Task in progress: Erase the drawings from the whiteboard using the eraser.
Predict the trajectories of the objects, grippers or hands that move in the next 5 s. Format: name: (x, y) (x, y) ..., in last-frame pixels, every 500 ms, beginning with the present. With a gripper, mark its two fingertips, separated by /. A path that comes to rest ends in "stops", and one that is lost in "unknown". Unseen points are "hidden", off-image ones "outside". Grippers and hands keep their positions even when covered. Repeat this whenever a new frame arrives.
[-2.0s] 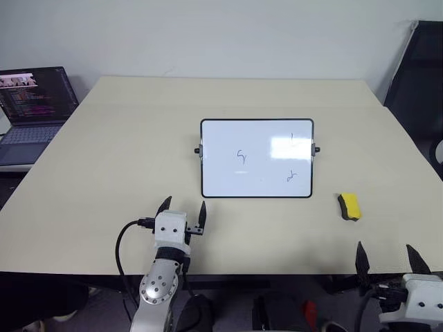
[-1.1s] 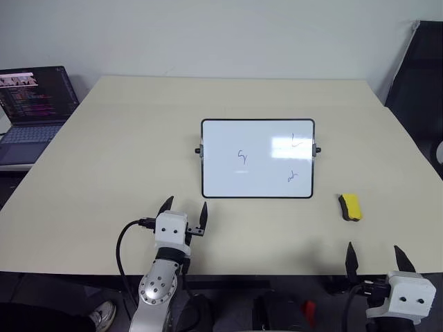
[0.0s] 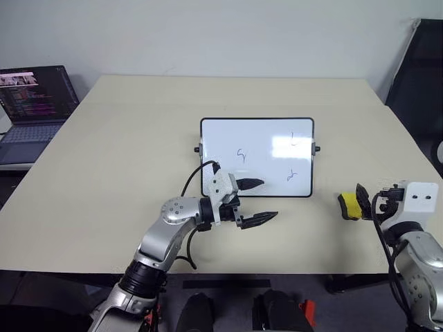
yellow and black eraser: (350, 207) (350, 207) (350, 207) (350, 207) (348, 206) (343, 198) (325, 171) (312, 167) (296, 175) (287, 184) (298, 183)
left gripper: (264, 182)/(278, 212) (262, 183)/(273, 215) (259, 185)/(269, 216) (258, 185)/(269, 216) (258, 185)/(268, 216) (256, 182)/(267, 212) (246, 170)/(263, 197) (243, 168)/(261, 193) (238, 167)/(256, 192) (234, 164)/(252, 188) (237, 161)/(255, 185)
right gripper: (357, 183)/(388, 188) (344, 186)/(374, 190) (334, 197)/(363, 198) (335, 201)/(363, 201) (334, 199)/(357, 200) (333, 193)/(352, 193) (315, 166)/(334, 168) (302, 163)/(321, 164) (284, 172)/(303, 171) (276, 182)/(294, 179) (287, 182)/(305, 179)

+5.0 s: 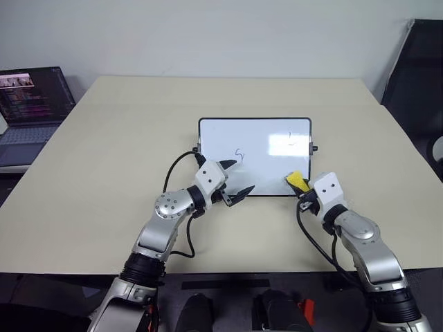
yellow and black eraser: (298, 183) (290, 183) (289, 181) (294, 171) (297, 139) (295, 141) (309, 135) (295, 158) (293, 140) (285, 157) (287, 163)
left gripper: (237, 161)/(255, 185) (236, 161)/(254, 186) (235, 164)/(253, 188) (239, 161)/(257, 185) (245, 157)/(262, 182) (247, 160)/(265, 184) (248, 162)/(265, 187) (246, 162)/(263, 187) (245, 162)/(262, 187) (245, 162)/(262, 187) (242, 167)/(260, 192)
right gripper: (287, 182)/(305, 179) (279, 181)/(298, 178) (278, 179)/(296, 176) (283, 169)/(302, 166) (285, 136)/(304, 134) (283, 139)/(303, 136) (298, 133)/(316, 130) (283, 156)/(302, 154) (282, 139)/(300, 136) (274, 155)/(293, 151) (274, 161)/(293, 158)

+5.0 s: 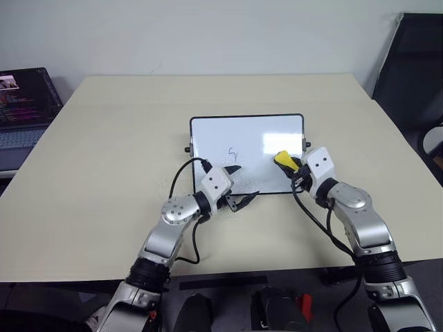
yellow and black eraser: (287, 163) (271, 146) (258, 143) (249, 140) (241, 137) (241, 153) (305, 153) (343, 181) (345, 199) stops
left gripper: (242, 167)/(260, 192) (209, 166)/(233, 185) (205, 171)/(229, 189) (202, 172)/(227, 190) (199, 173)/(224, 190) (202, 169)/(226, 186) (235, 163)/(253, 188) (254, 173)/(265, 203) (262, 187)/(267, 221) (258, 185)/(267, 219) (206, 178)/(231, 192)
right gripper: (274, 161)/(293, 158) (258, 143)/(277, 140) (245, 141)/(264, 137) (237, 138)/(256, 134) (230, 136)/(248, 131) (230, 152)/(248, 148) (293, 151)/(314, 151) (332, 175)/(353, 178) (334, 191)/(355, 194) (345, 183)/(375, 187) (357, 194)/(391, 199)

